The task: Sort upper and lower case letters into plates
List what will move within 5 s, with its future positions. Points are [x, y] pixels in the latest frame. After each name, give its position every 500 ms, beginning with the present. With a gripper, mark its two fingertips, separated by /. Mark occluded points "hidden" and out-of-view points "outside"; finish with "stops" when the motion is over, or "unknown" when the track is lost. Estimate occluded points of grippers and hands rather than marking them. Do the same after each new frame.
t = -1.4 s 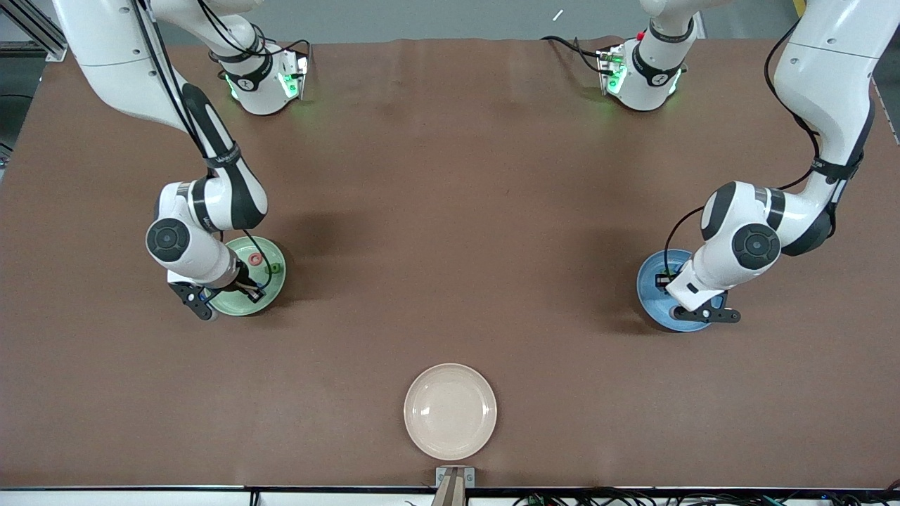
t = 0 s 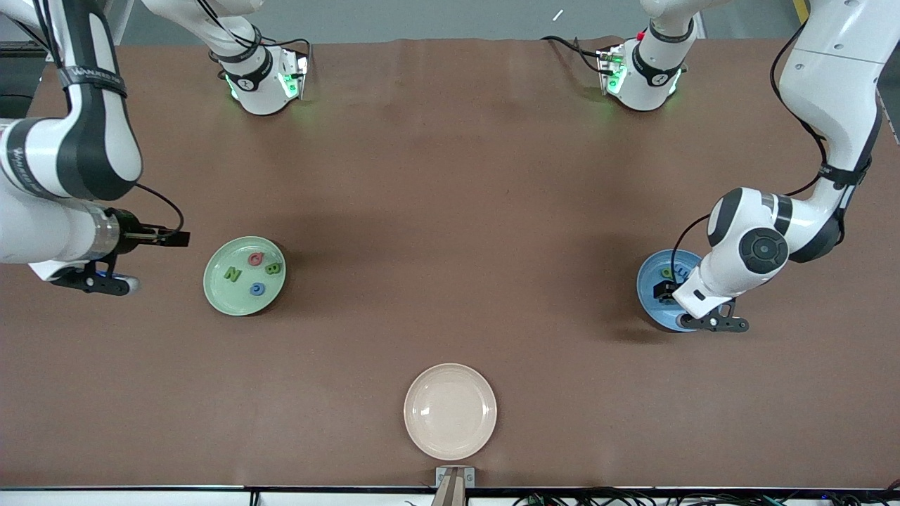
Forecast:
robot's left gripper: [663, 299]/[703, 302] [683, 290]/[726, 291] [704, 283]/[751, 281] [704, 284]/[750, 281] [721, 283]/[767, 284] [712, 280]/[755, 281] [720, 274]/[766, 272] [732, 274]/[776, 273] [725, 277]/[768, 277] [718, 280]/[763, 278] [726, 281]/[770, 278]
robot's right gripper: [141, 229]/[186, 236] [98, 218]/[147, 226] [60, 225]/[112, 234] [45, 221]/[99, 230] [50, 218]/[104, 226] [53, 215]/[109, 222] [48, 214]/[105, 219] [21, 203]/[80, 205] [22, 167]/[82, 167] [32, 160]/[91, 159] [36, 166]/[94, 165]

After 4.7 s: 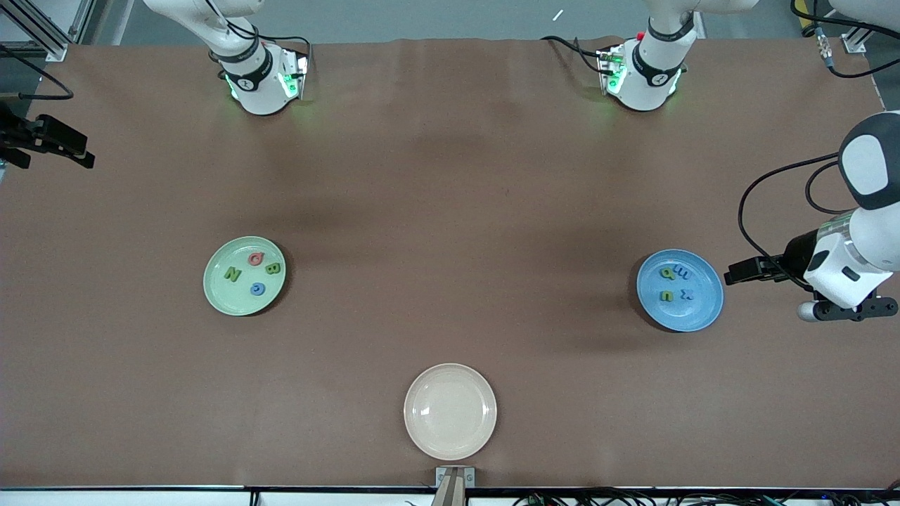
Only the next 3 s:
robot's left gripper: [728, 281]/[772, 278] [726, 281]/[769, 279] [749, 268]/[796, 266] [774, 235]/[826, 233] [787, 209]/[844, 206] [801, 200]/[861, 196] [799, 196]/[860, 195]

